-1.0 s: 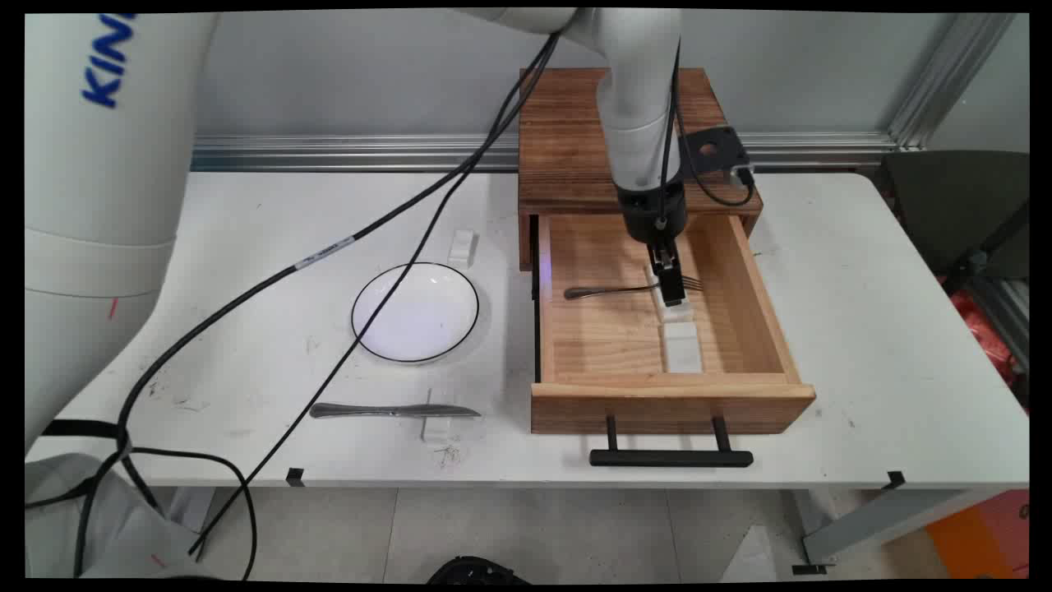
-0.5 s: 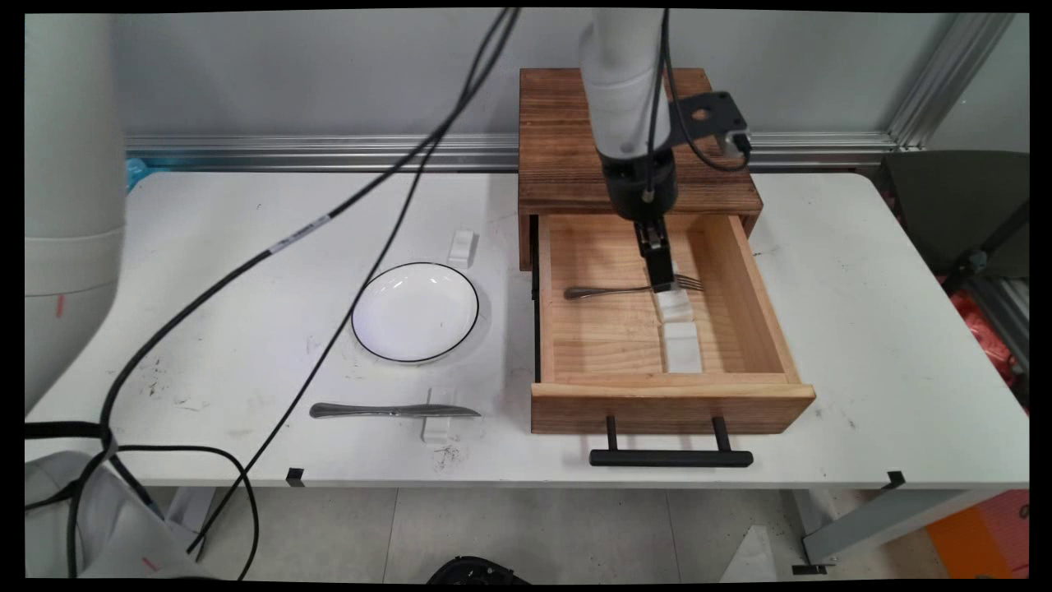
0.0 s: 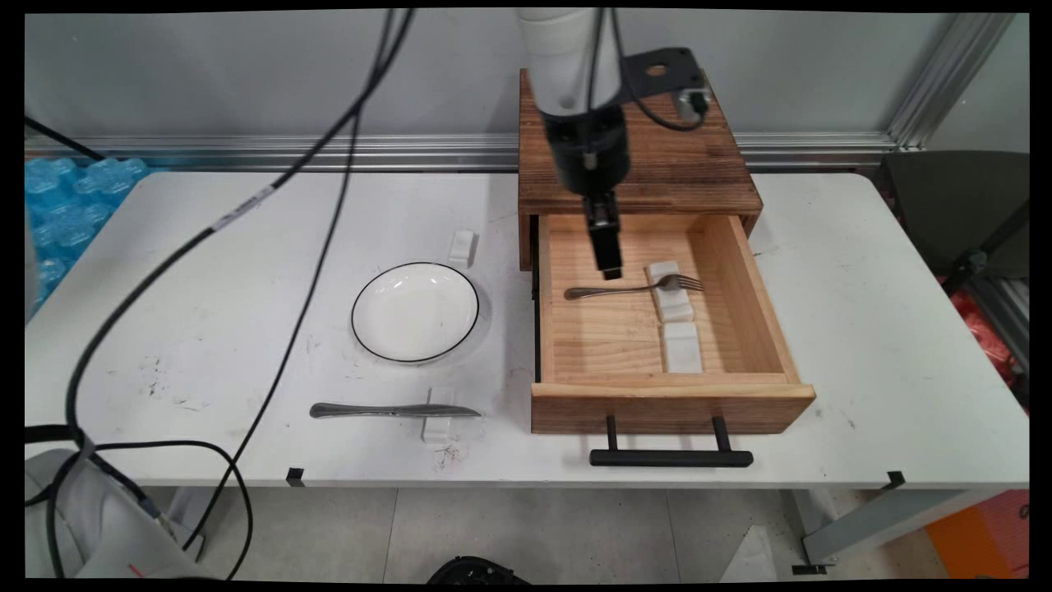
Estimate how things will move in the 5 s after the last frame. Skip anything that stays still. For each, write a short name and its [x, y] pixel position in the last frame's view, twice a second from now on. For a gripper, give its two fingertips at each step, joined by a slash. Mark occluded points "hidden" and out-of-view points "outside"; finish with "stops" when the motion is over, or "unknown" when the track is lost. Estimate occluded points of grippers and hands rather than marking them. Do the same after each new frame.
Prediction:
black robot gripper: [613, 276]/[608, 240] [541, 299]/[542, 251] [462, 338]/[471, 273] [417, 377]/[430, 310] [388, 406]/[404, 337] [365, 430]/[383, 361] [364, 440]/[382, 372] [369, 444]/[385, 379] [375, 434]/[385, 394] [379, 423]/[383, 413] [374, 417]/[377, 407]

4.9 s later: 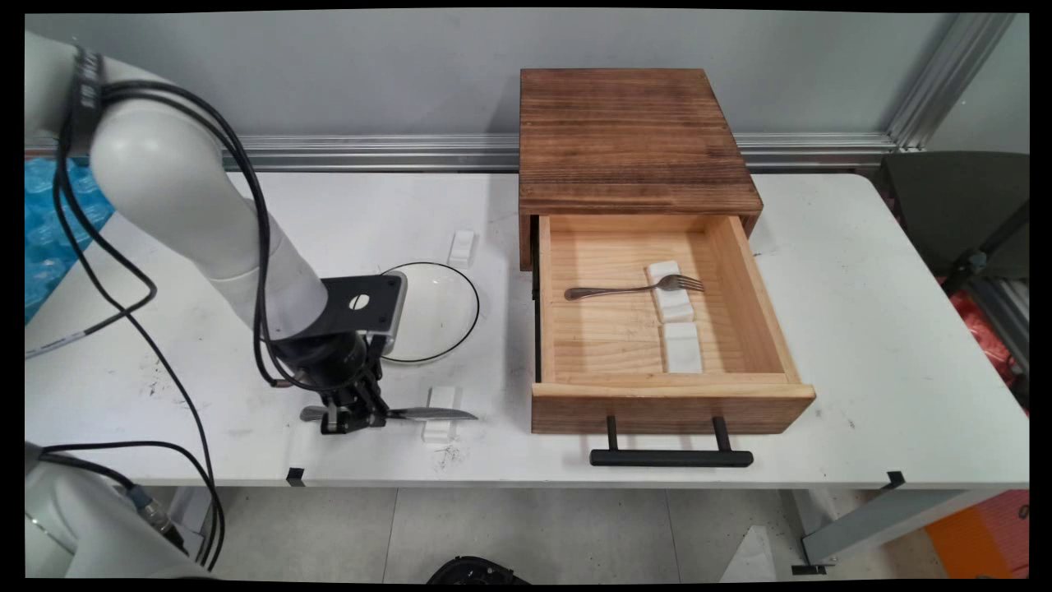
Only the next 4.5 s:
metal table knife: [390, 414] [367, 387] [376, 336] [460, 280] [566, 260] [632, 283] [659, 310] [663, 332] [661, 345] [661, 347]
black robot gripper: [376, 421]/[380, 411] [355, 395]/[360, 383] [363, 344]/[368, 333] [446, 291]/[449, 280] [553, 273]/[552, 262] [620, 294]/[619, 283] [646, 320]/[645, 309] [651, 342]/[649, 330] [650, 355]/[648, 340] [653, 363]/[649, 337]

